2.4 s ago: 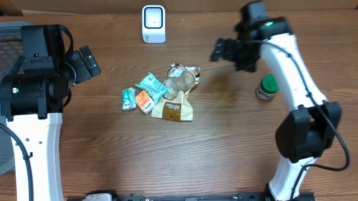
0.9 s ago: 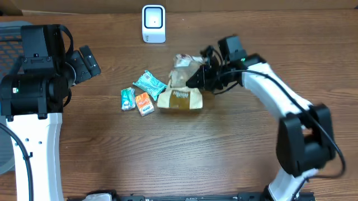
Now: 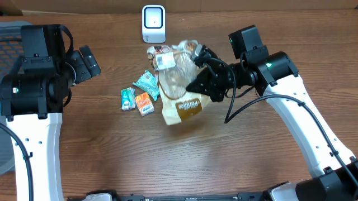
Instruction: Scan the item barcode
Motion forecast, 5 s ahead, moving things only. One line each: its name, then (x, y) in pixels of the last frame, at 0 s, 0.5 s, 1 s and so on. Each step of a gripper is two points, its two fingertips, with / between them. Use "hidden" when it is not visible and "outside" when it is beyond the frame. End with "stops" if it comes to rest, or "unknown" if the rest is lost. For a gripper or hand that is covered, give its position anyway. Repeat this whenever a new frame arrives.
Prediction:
brown and cream snack pouch: (180, 83) (173, 65) (173, 43) (179, 19) (178, 12) (173, 12) (174, 10) (194, 33) (223, 67) (253, 91) (258, 91)
jar with green lid: (267, 87) (267, 87) hidden hidden (268, 87) (268, 87) (268, 87) (268, 87) (268, 87) (271, 87) (277, 87)
robot's right gripper: (188, 86)/(188, 86) (184, 70)/(184, 70) (184, 51)/(184, 51) (197, 8)/(197, 8) (185, 27)/(185, 27) (182, 16)/(182, 16) (181, 17)/(181, 17) (196, 32)/(196, 32) (223, 84)/(223, 84) (257, 90)/(257, 90) (259, 91)/(284, 86)

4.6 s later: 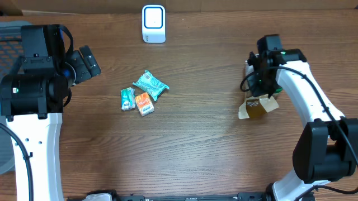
large teal wipes packet: (150, 85) (150, 85) (150, 85) (150, 85) (152, 84) (165, 79) (178, 74) (190, 64) (187, 42) hidden (161, 7)
jar with green lid: (272, 87) (278, 87) (280, 86) (281, 86) (281, 85) (281, 85) (281, 85) hidden hidden (281, 85) (281, 85)
robot's right gripper: (260, 90)/(260, 90) (257, 92)/(284, 87) (215, 44)/(236, 48) (165, 81)/(177, 89) (153, 85)/(163, 92) (158, 89)/(160, 90) (189, 70)/(190, 70) (202, 63)/(202, 63) (198, 39)/(198, 39) outside (164, 7)/(164, 7)

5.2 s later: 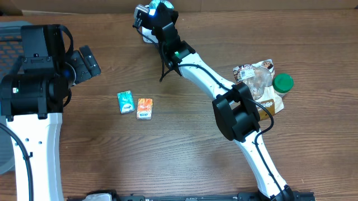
large teal wipes packet: (161, 7) (167, 15) (176, 26) (209, 57) (218, 75) (227, 94) (229, 98) stops
orange tissue pack: (144, 109) (144, 109) (144, 109) (144, 109) (144, 109) (144, 109) (144, 109) (144, 109) (147, 110) (159, 111) (172, 109)
robot's right gripper: (163, 7)/(163, 7) (163, 7)/(163, 7) (180, 21)/(180, 21) (232, 62)/(232, 62) (252, 87)/(260, 90) (244, 80)/(261, 85) (174, 83)/(184, 84) (151, 106)/(160, 108) (148, 117)/(153, 117) (167, 117)/(167, 117) (180, 107)/(190, 102)

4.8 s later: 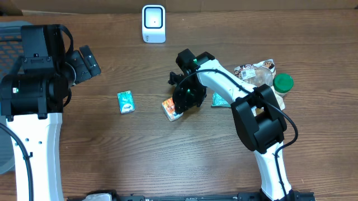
orange tissue pack: (172, 109) hidden (169, 99) (168, 101) (167, 103) (165, 103) (163, 104) (160, 105) (157, 105) (149, 89) (178, 50)
robot's right gripper: (179, 112)/(187, 107) (169, 113)/(177, 110) (179, 118)/(180, 118) (179, 88)/(180, 88) (182, 85)/(188, 85) (177, 93)/(181, 94) (168, 94)/(176, 93) (167, 104)/(175, 101) (167, 107)/(169, 107) (158, 89)/(158, 89) (187, 58)/(187, 58)

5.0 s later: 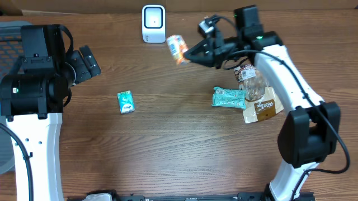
orange tissue pack: (178, 50) (200, 35) (187, 51) (210, 62) (217, 73) (225, 79) stops
small teal tissue pack: (126, 102) (126, 102) (126, 102) (126, 102) (126, 102) (126, 102) (126, 102) (126, 102) (126, 103) (147, 83) (167, 63)
robot's right gripper: (187, 58)/(187, 58) (206, 46)/(206, 46) (195, 60)/(195, 60) (220, 67)/(220, 67) (223, 77)/(223, 77) (212, 75)/(222, 77) (142, 86)/(152, 85) (131, 100)/(138, 99) (132, 107)/(133, 107) (150, 90)/(150, 90) (176, 70)/(176, 70)

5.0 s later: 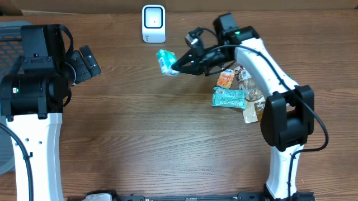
small teal tissue pack: (167, 63) (187, 57) (197, 55) (185, 46) hidden hidden (152, 13) hidden (183, 18) (235, 64) (238, 80)
robot's right gripper: (176, 70)/(176, 70) (196, 68)/(196, 68) (206, 64)/(206, 64) (185, 70)/(185, 70) (183, 12)/(183, 12) outside (160, 19)/(160, 19) (160, 23)/(160, 23) (205, 35)/(206, 35) (243, 70)/(243, 70) (239, 80)/(249, 82)

